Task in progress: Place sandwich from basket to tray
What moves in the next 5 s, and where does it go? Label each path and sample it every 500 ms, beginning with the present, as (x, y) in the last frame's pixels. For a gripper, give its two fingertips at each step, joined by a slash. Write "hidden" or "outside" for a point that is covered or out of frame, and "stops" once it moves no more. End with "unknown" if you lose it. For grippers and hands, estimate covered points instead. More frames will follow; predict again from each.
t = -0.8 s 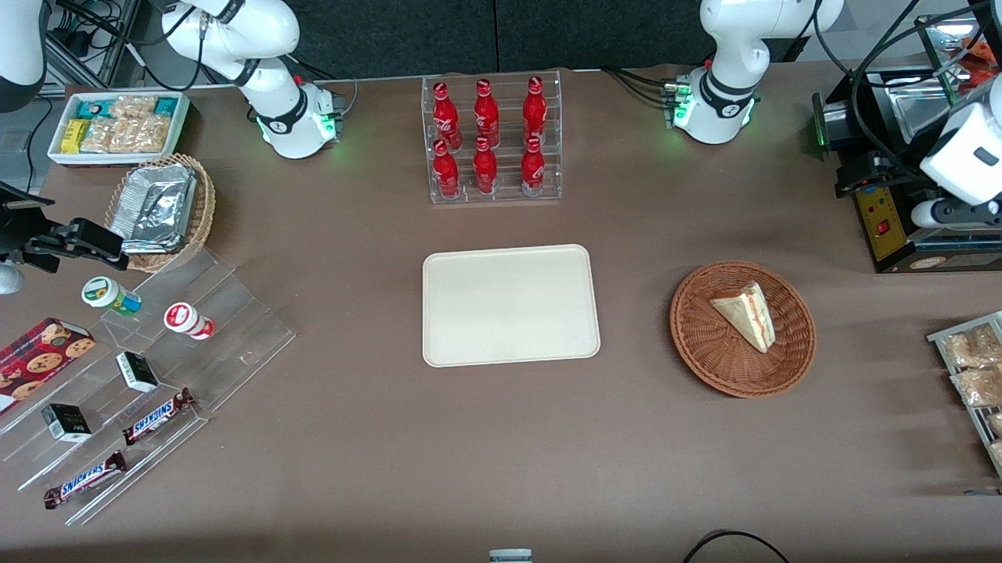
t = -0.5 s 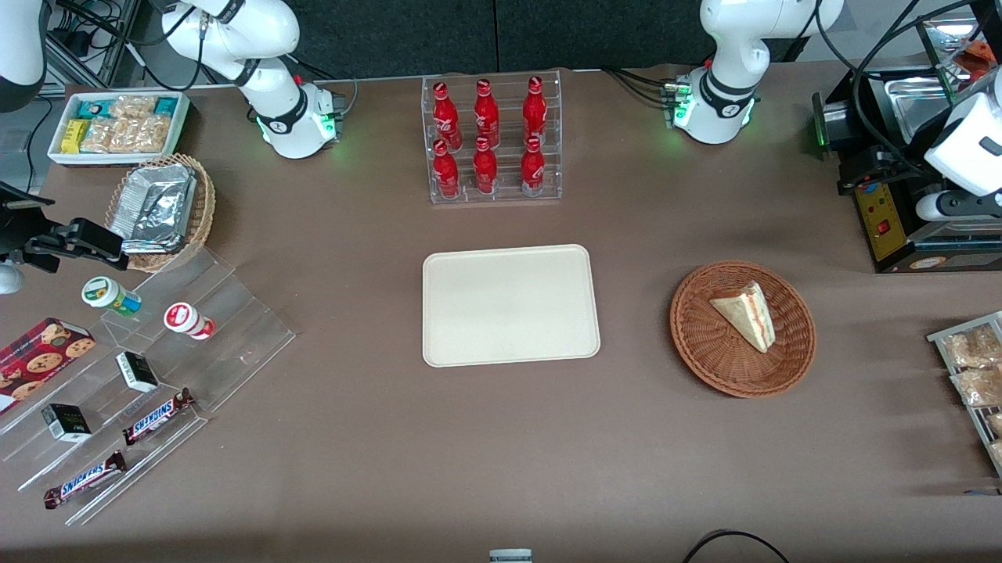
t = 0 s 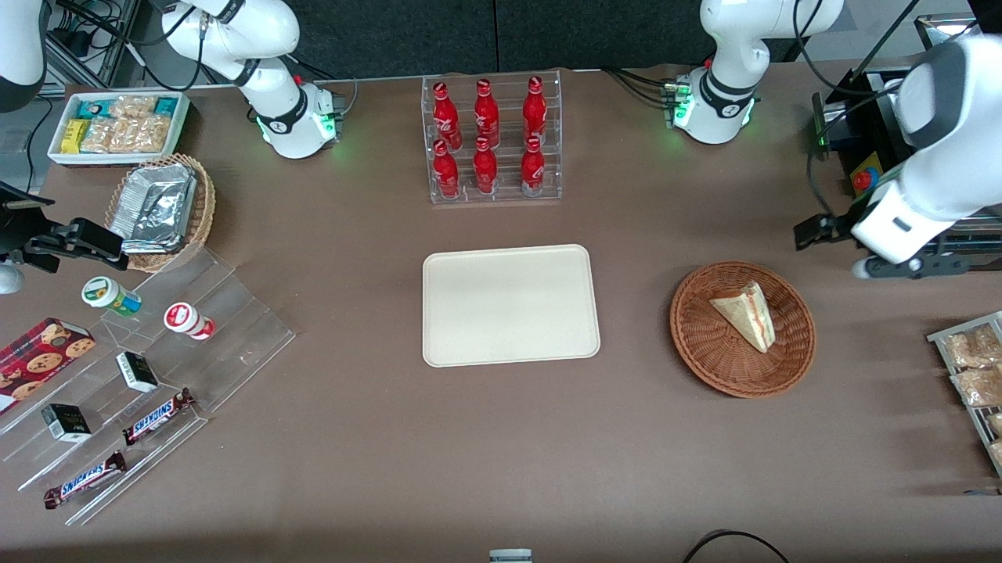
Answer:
triangular sandwich: (747, 314) (747, 314) (747, 314) (747, 314) (745, 315) (724, 316) (678, 316) (632, 316) (564, 311) (523, 307) (514, 304)
gripper: (801, 244)/(856, 241) (771, 275)/(816, 262) (757, 302)/(793, 280) (736, 310)/(768, 287) (736, 310)/(753, 295) (730, 307)/(738, 301) (712, 303)/(718, 299) (624, 292)/(632, 290) (544, 293)/(551, 292) (518, 289)/(525, 289) (509, 286)/(518, 285)

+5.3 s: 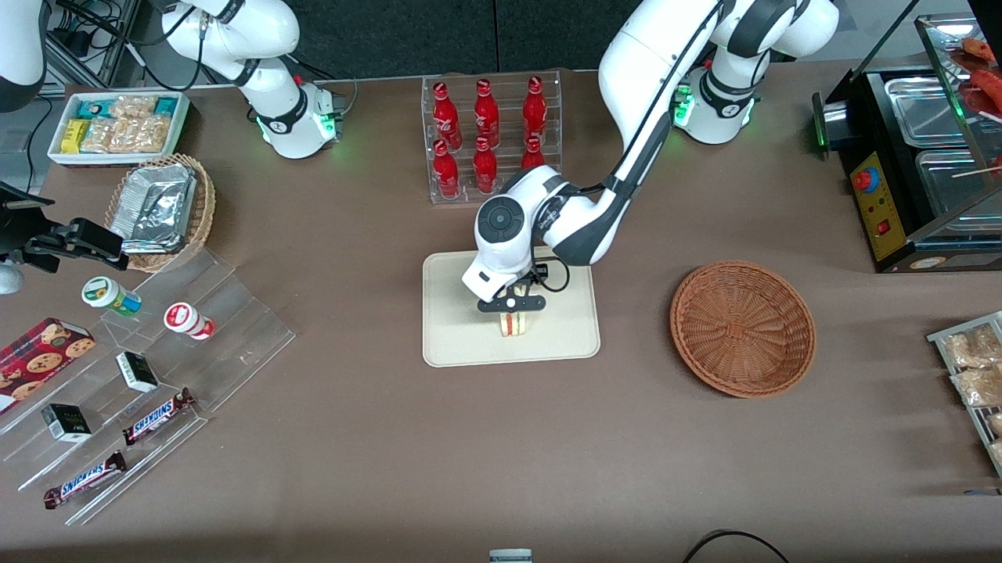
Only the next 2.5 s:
gripper: (503, 288)/(526, 286) (494, 293)/(535, 290) (527, 307)/(571, 307) (612, 321)/(661, 321) (700, 316)/(751, 320) (742, 289)/(795, 291)

